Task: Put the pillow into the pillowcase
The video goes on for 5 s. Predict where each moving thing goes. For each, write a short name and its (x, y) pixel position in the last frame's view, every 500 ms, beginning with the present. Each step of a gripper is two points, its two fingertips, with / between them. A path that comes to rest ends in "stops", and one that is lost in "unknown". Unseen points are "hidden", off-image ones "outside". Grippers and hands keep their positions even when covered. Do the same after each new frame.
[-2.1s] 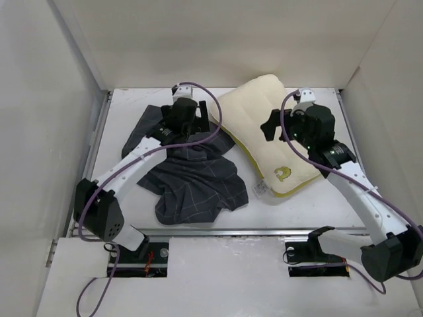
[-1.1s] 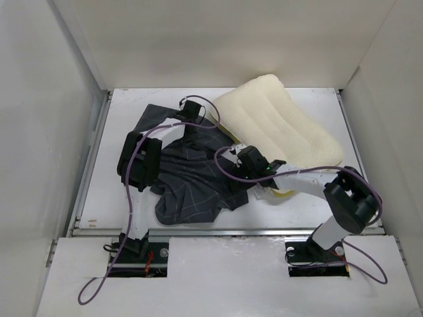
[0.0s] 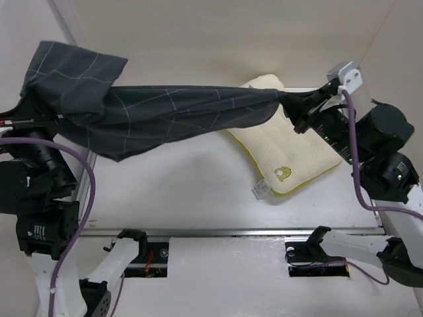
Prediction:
dark checked pillowcase: (135, 106) (146, 154) (151, 169) stops
robot's left gripper: (31, 87)/(32, 86) (85, 84)/(86, 83) (113, 113)/(133, 100) (207, 139)/(228, 143) (226, 182)/(236, 186) (226, 185)/(230, 187) (226, 180)/(227, 181) (222, 173)/(224, 174) (229, 178)/(234, 180) (230, 183)/(231, 183) (227, 159)/(228, 159)
robot's right gripper: (278, 90)/(278, 90) (217, 92)/(217, 92) (219, 112)/(237, 102) (266, 103)/(289, 101) (272, 107)/(296, 107) (275, 110)/(298, 110) (274, 112)/(297, 112) (271, 116)/(293, 115) (271, 116)/(293, 116) (271, 117)/(293, 116) (268, 121)/(289, 120)

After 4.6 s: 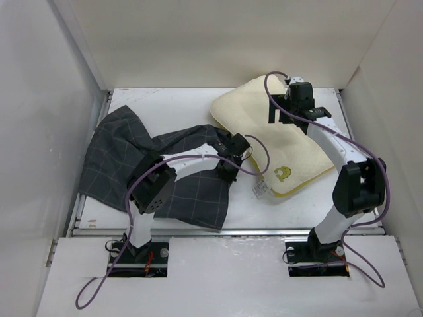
cream pillow with yellow edge: (276, 135) (275, 134) (276, 135) (281, 157) (272, 180) (267, 185) (266, 189) (264, 190) (257, 196) (251, 204) (249, 205)
dark checked pillowcase: (155, 172) (153, 169) (152, 166) (150, 163) (148, 162) (145, 162) (143, 162) (142, 163) stops
robot's left gripper: (230, 181)/(231, 182) (226, 157)/(227, 157) (213, 148)/(214, 148) (201, 136)/(202, 136) (202, 134)/(203, 134) (205, 135)/(206, 135) (203, 142)/(204, 142) (202, 138)/(203, 138) (202, 139)/(203, 139) (199, 136)/(200, 136) (203, 136)/(204, 136)
robot's right gripper: (271, 117)/(293, 116) (266, 122)/(287, 121) (269, 127)/(269, 127) (290, 139)/(290, 139) (269, 171)/(269, 171) (260, 179)/(265, 178) (253, 130)/(274, 131) (244, 131)/(244, 131) (225, 140)/(225, 140) (214, 160)/(214, 159) (206, 160)/(206, 160)

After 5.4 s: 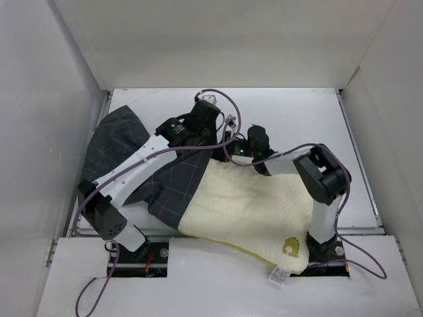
cream pillow with yellow edge: (246, 207) (252, 181) (254, 180) (254, 180) (251, 186) (251, 187) (250, 190) (248, 193) (249, 189) (249, 189) (247, 184)
dark checked pillowcase: (145, 168) (148, 143) (147, 143) (147, 143) (145, 149) (144, 149) (144, 150) (146, 150) (149, 146) stops
robot's left gripper: (214, 144)/(216, 144) (217, 165)/(230, 166) (202, 109)/(228, 107) (202, 110)/(224, 110) (213, 108)/(224, 109) (208, 119)/(213, 119) (212, 109)/(213, 109) (227, 120)/(228, 120) (203, 131)/(227, 132) (185, 168)/(207, 166) (184, 170)/(188, 170)
robot's right gripper: (205, 154)/(205, 154) (227, 119)/(228, 119) (232, 120)/(237, 120) (233, 122)/(237, 122) (224, 129)/(227, 128) (225, 130)/(228, 130) (218, 137)/(219, 136) (215, 132)/(216, 132) (231, 134)/(243, 132) (221, 178)/(234, 165) (218, 175)/(220, 174)

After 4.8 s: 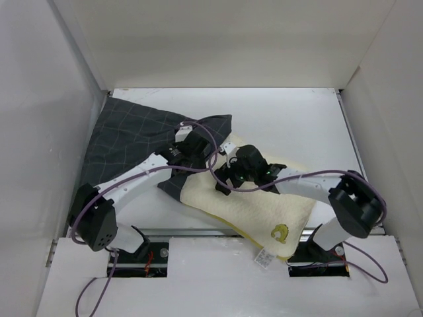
cream pillow with yellow edge: (249, 189) (244, 179) (248, 164) (254, 160) (254, 161) (252, 162) (251, 163) (251, 162) (251, 162) (250, 163) (234, 167)
dark checked pillowcase: (149, 146) (149, 142) (150, 137) (152, 136) (154, 138) (156, 140) (157, 142) (157, 142) (157, 142) (157, 142) (160, 137)
robot's left gripper: (183, 170)/(199, 168) (189, 166)/(190, 166) (204, 160)/(205, 160) (200, 168)/(201, 168) (234, 178)/(238, 178) (203, 130)/(229, 129) (213, 109)/(235, 113) (208, 98)/(228, 99) (211, 106)/(227, 108) (215, 107)/(216, 107) (233, 106)/(234, 106)
robot's right gripper: (216, 187)/(228, 173) (218, 170)/(218, 170) (226, 143)/(226, 143) (236, 143)/(236, 143) (227, 148)/(227, 148) (242, 131)/(256, 135) (244, 130)/(259, 125) (240, 135)/(252, 130) (241, 134)/(246, 131) (242, 134)/(242, 134) (229, 130)/(230, 130)

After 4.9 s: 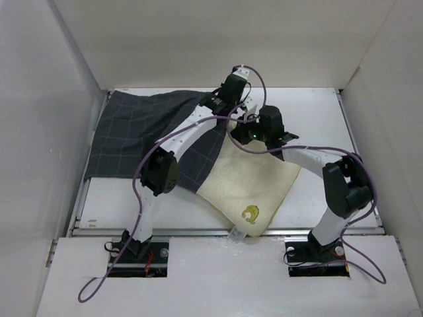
cream pillow with yellow edge: (234, 165) (233, 178) (233, 178) (233, 178) (231, 178) (232, 159) (235, 149) (233, 146) (231, 142) (225, 142) (220, 145)
dark checked pillowcase: (158, 137) (170, 137) (170, 139) (170, 139) (170, 139) (173, 124) (178, 116) (179, 114) (178, 116) (176, 120) (177, 122)
robot's left gripper: (229, 104)/(230, 104) (247, 132)/(248, 133) (231, 124)/(252, 132) (194, 155)/(219, 157) (168, 194)/(189, 183) (175, 187)/(196, 177) (179, 163)/(200, 154) (181, 145)/(201, 138) (205, 137)/(206, 137) (228, 178)/(228, 178) (218, 182)/(238, 188)
robot's right gripper: (229, 134)/(229, 134) (235, 141)/(235, 141) (237, 147)/(248, 143) (237, 167)/(253, 155) (213, 208)/(223, 192) (219, 164)/(219, 164) (229, 145)/(229, 145) (228, 138)/(228, 138) (229, 132)/(230, 132) (226, 135)/(226, 134) (214, 147)/(232, 137)

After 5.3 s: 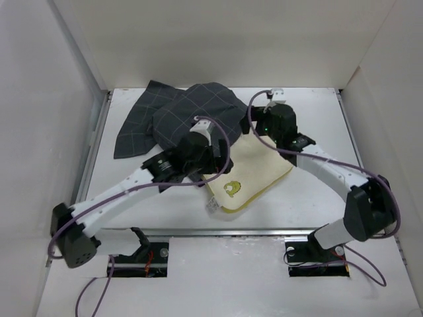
cream pillow with yellow edge: (222, 147) (212, 152) (200, 157) (203, 153) (196, 149) (185, 145) (178, 146) (169, 145) (169, 142) (186, 153) (194, 160)
dark checked pillowcase: (180, 124) (173, 124) (165, 124) (166, 124) (160, 120) (151, 116) (146, 116) (140, 115) (134, 118) (142, 126) (146, 129)
robot's left gripper: (209, 163)/(233, 164) (227, 148)/(251, 152) (222, 156)/(246, 157) (233, 161)/(250, 160) (228, 152)/(229, 152) (199, 136)/(201, 135) (189, 132)/(191, 132) (183, 135)/(185, 134) (187, 128)/(189, 128) (204, 127)/(206, 127) (206, 137)/(208, 137)
robot's right gripper: (241, 121)/(261, 120) (242, 147)/(256, 149) (279, 130)/(296, 138) (287, 133)/(304, 142) (272, 135)/(289, 139) (225, 124)/(240, 120) (201, 130)/(211, 124) (206, 119)/(206, 119) (222, 147)/(222, 147) (230, 130)/(236, 127) (212, 136)/(222, 126)

